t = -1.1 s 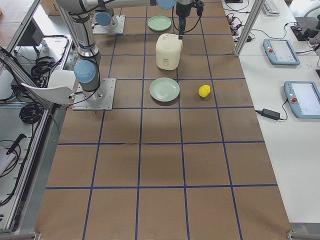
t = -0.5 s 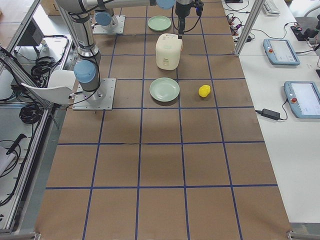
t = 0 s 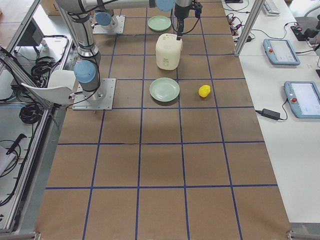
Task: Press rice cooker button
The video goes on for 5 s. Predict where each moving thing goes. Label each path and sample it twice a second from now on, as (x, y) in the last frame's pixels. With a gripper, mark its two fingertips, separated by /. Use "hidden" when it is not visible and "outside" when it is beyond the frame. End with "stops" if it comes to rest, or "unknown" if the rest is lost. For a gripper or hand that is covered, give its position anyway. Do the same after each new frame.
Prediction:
robot gripper: (178, 40)/(179, 40) (178, 37)/(179, 37) (177, 36)/(178, 36) (173, 38)/(174, 38) (169, 41)/(170, 41) (166, 44)/(167, 44) (166, 46)/(167, 46) (166, 46)/(167, 46) (167, 45)/(168, 45) (167, 44)/(168, 44) (171, 42)/(172, 42)

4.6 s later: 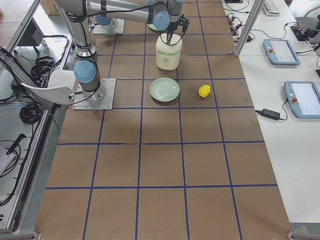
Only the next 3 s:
cream rice cooker: (169, 51) (169, 48) (169, 45) stops
robot gripper: (167, 44)/(169, 44) (172, 41)/(173, 41) (177, 39)/(178, 39) (180, 38)/(181, 38) (179, 39)/(180, 39) stops

